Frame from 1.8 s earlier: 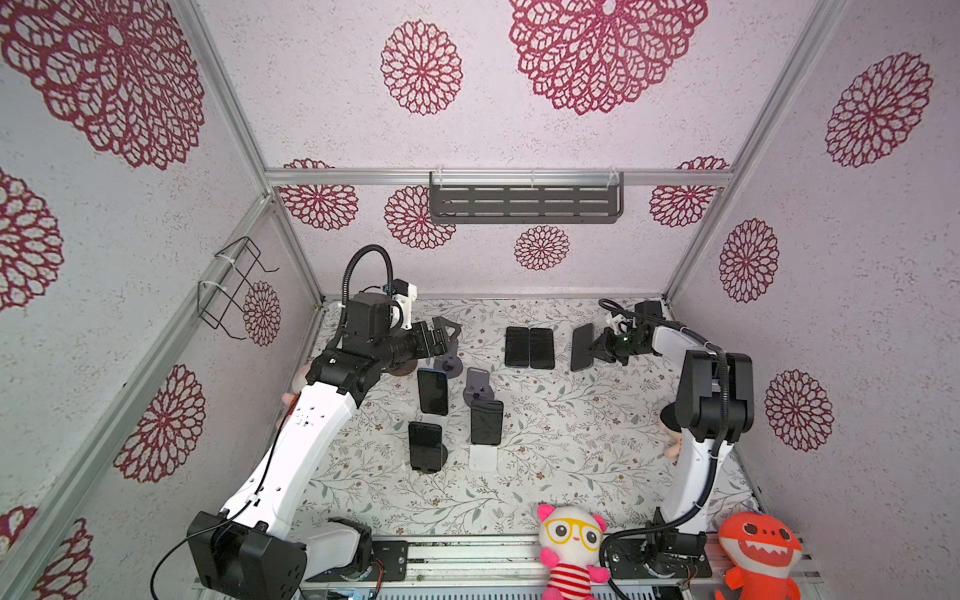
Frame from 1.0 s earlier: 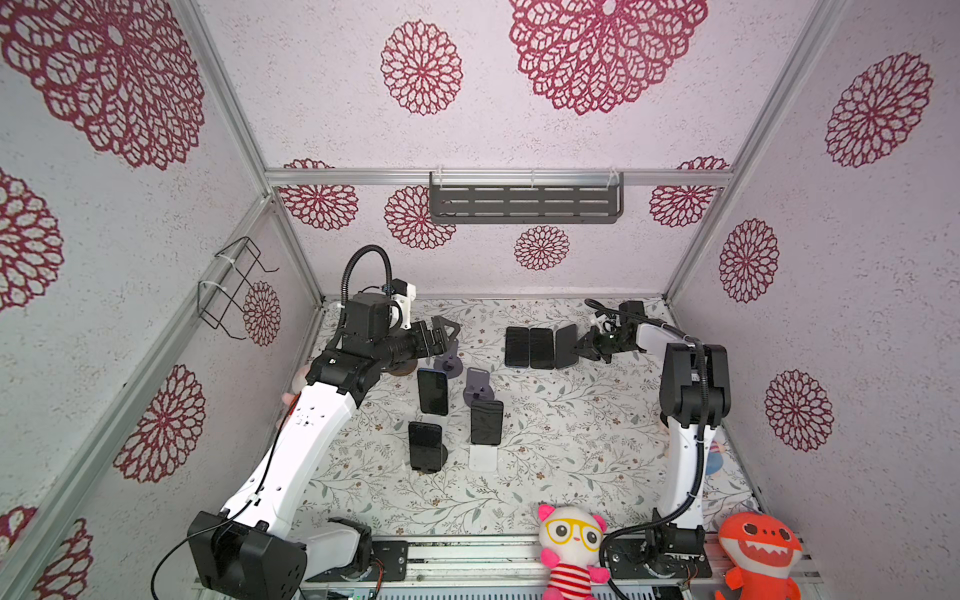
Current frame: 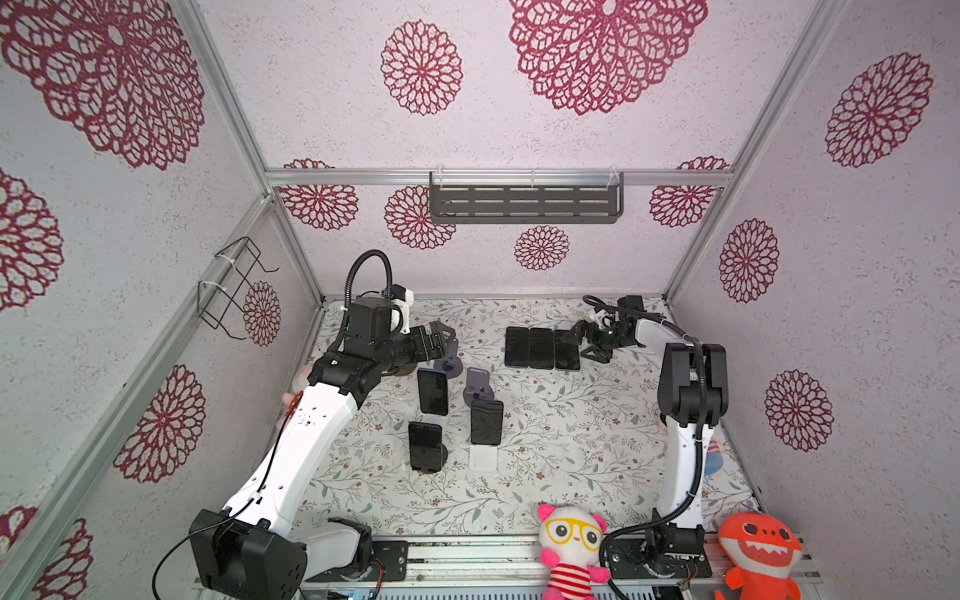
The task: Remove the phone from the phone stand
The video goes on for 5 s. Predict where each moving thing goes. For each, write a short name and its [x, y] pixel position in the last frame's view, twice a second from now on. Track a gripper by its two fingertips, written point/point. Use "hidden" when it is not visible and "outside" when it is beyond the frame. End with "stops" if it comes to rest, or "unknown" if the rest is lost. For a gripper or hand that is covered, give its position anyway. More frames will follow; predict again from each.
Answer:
black phone: [432, 391] [432, 391] [432, 391] [432, 391] [432, 391] [434, 391] [438, 391] [439, 375] [442, 343] [460, 336] [476, 342]
robot's left gripper: [420, 340]/[454, 333] [414, 352]/[450, 347] [411, 381]/[449, 380] [411, 380]/[448, 381] [417, 383]/[454, 385] [421, 383]/[453, 384] [422, 381]/[450, 382] [421, 361]/[451, 362] [424, 329]/[454, 327] [444, 322]/[471, 317] [459, 328]/[482, 318]
robot's right gripper: [563, 339]/[581, 354] [576, 331]/[600, 344] [588, 331]/[614, 344] [588, 326]/[614, 340] [588, 326]/[614, 340] [588, 326]/[614, 340] [590, 324]/[616, 338] [588, 327]/[612, 340] [573, 317]/[599, 324] [520, 317]/[536, 311] [489, 343]/[499, 336]

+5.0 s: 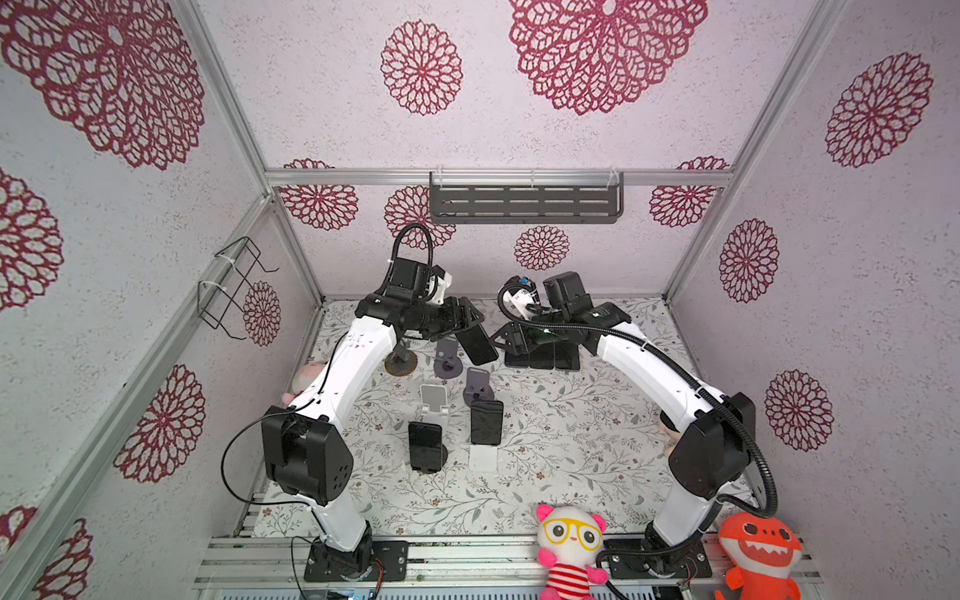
black phone: [475, 342] [478, 346] [478, 348] [478, 348] [476, 348] [497, 340] [582, 329] [603, 348] [604, 354] [597, 347] [593, 344]
robot's left gripper: [459, 328]/[482, 318] [461, 333]/[483, 322] [461, 335]/[483, 324] [462, 333]/[483, 322] [462, 334]/[484, 322] [458, 333]/[485, 319] [448, 325]/[478, 317] [428, 346]/[462, 339] [412, 348]/[449, 343] stops
robot's right gripper: [490, 342]/[501, 336] [483, 340]/[490, 336] [479, 344]/[483, 341] [478, 344]/[481, 341] [478, 343]/[480, 342] [499, 344]/[502, 343] [585, 331]/[588, 331] [621, 354]/[624, 356] [607, 356]/[609, 357] [600, 348]/[602, 350] [596, 346]/[598, 347]

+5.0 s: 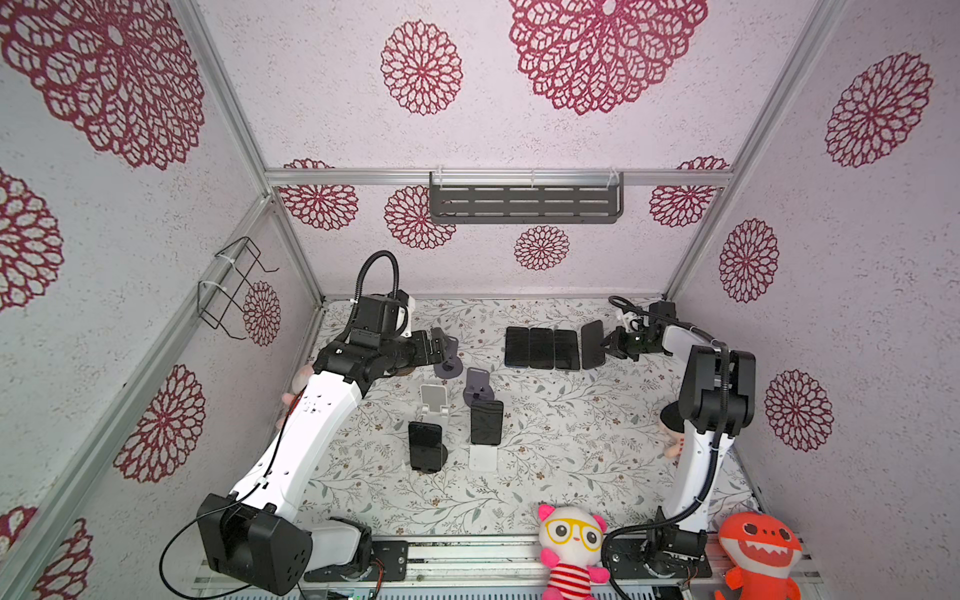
robot's left gripper: [413, 349]/[450, 343] [413, 350]/[450, 344] [413, 352]/[450, 346] [412, 353]/[449, 347] [412, 352]/[449, 347] [412, 355]/[449, 350] [406, 375]/[445, 374] [404, 416]/[444, 421] [405, 433]/[446, 438] stops
robot's right gripper: [595, 346]/[597, 347] [592, 350]/[597, 352] [590, 352]/[599, 356] [589, 348]/[603, 355] [587, 340]/[610, 352] [596, 340]/[623, 352] [603, 327]/[637, 335] [600, 317]/[636, 321] [599, 325]/[635, 330] stops

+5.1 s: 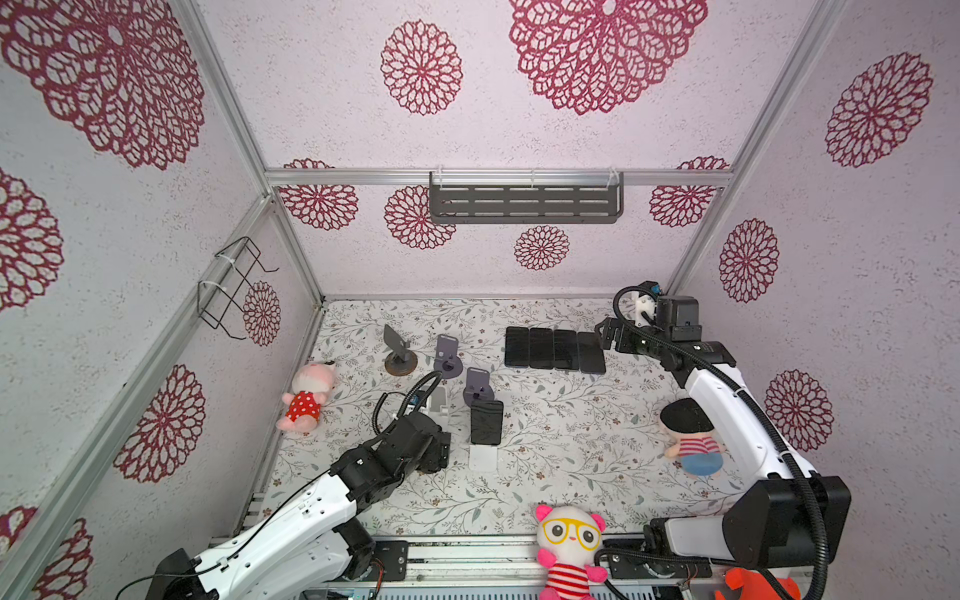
black phone: [426, 446] [428, 447] [430, 436] [438, 396] [452, 342] [460, 324] [466, 321] [470, 322] [475, 322] [553, 318] [631, 325]
robot's left gripper: [412, 432]/[449, 438] [416, 432]/[447, 437] [418, 423]/[450, 428] [409, 387]/[442, 386] [432, 320]/[461, 315] [449, 308]/[472, 298] [451, 309]/[472, 298] [452, 311]/[473, 300] [446, 316]/[472, 302] [436, 318]/[464, 307] [431, 344]/[463, 335]
robot's right gripper: [597, 329]/[632, 333] [597, 329]/[633, 333] [595, 332]/[630, 336] [587, 319]/[621, 322] [540, 306]/[559, 304] [483, 320]/[491, 315] [469, 322]/[474, 319] [466, 321]/[468, 320] [472, 325]/[474, 324] [553, 317]/[556, 317] [643, 331]/[646, 332]

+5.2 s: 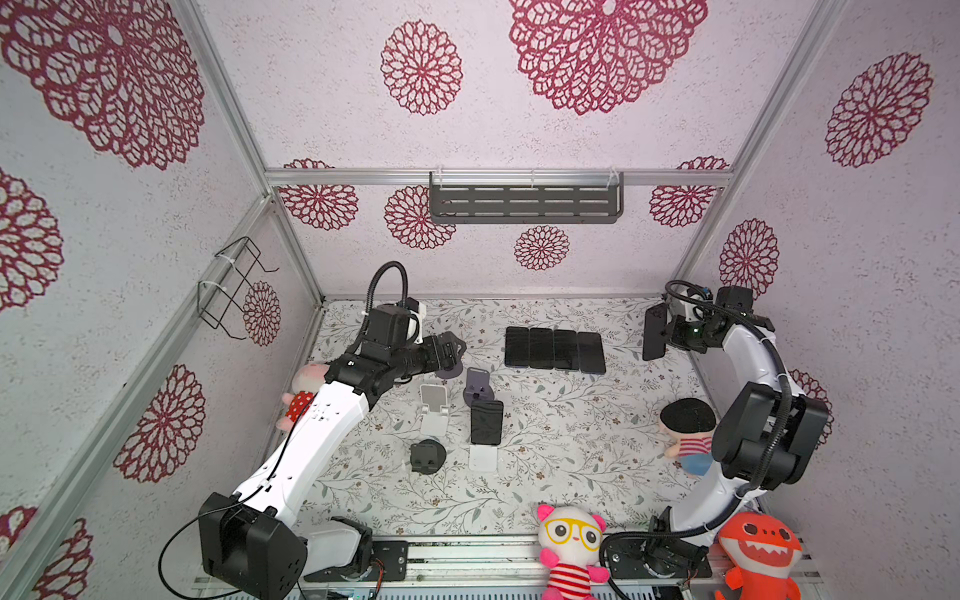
black phone: [654, 331] [641, 345] [624, 345] [619, 346] [617, 348] stops
robot's left gripper: [432, 355]/[465, 346] [436, 361]/[471, 352] [438, 360]/[472, 351] [438, 360]/[473, 352] [444, 364]/[478, 357] [446, 363]/[480, 356] [446, 364]/[480, 356] [445, 364]/[480, 356] [451, 357]/[486, 362] [481, 376]/[503, 394] [484, 396]/[500, 413]
robot's right gripper: [657, 334]/[660, 335] [645, 349]/[647, 350] [627, 346]/[629, 347] [621, 346]/[624, 347] [620, 348]/[622, 350] [618, 351]/[624, 355] [618, 352]/[630, 359] [618, 350]/[635, 358] [625, 347]/[646, 355] stops

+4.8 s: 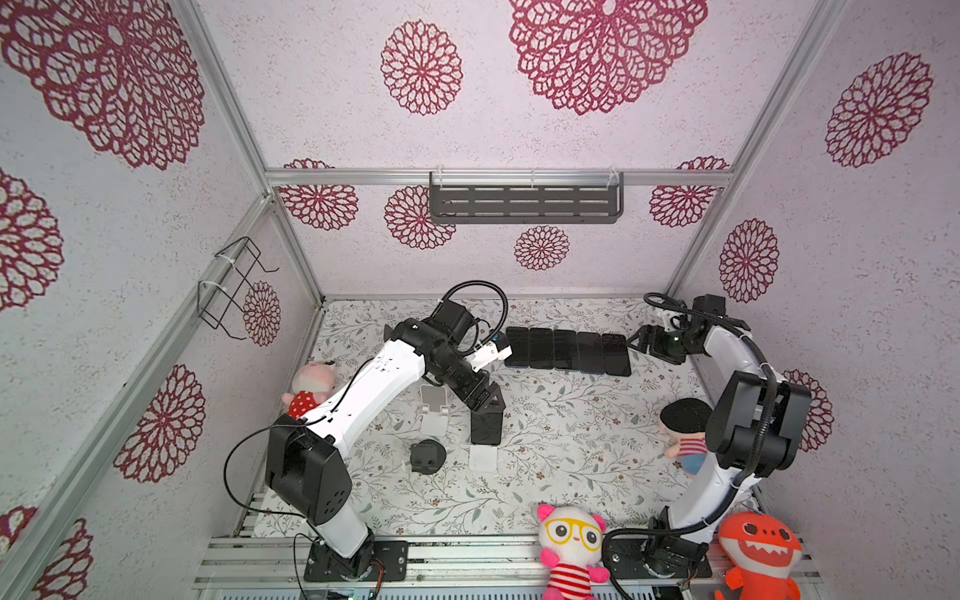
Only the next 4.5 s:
black phone: [486, 421] [486, 421] [487, 421] [489, 421] [493, 416] [496, 406] [507, 361] [514, 369] stops
robot's left gripper: [484, 390]/[503, 410] [482, 402]/[496, 417] [483, 406]/[492, 415] [485, 410]/[491, 415] [486, 410]/[488, 413] [490, 399]/[493, 401] [495, 354]/[499, 353] stops
robot's right gripper: [628, 344]/[650, 352] [628, 344]/[650, 352] [628, 344]/[650, 352] [627, 346]/[649, 354] [626, 348]/[648, 356] [620, 340]/[643, 345] [561, 346]/[585, 333] [512, 372]/[532, 344] [507, 374]/[525, 345] [503, 379]/[518, 352]

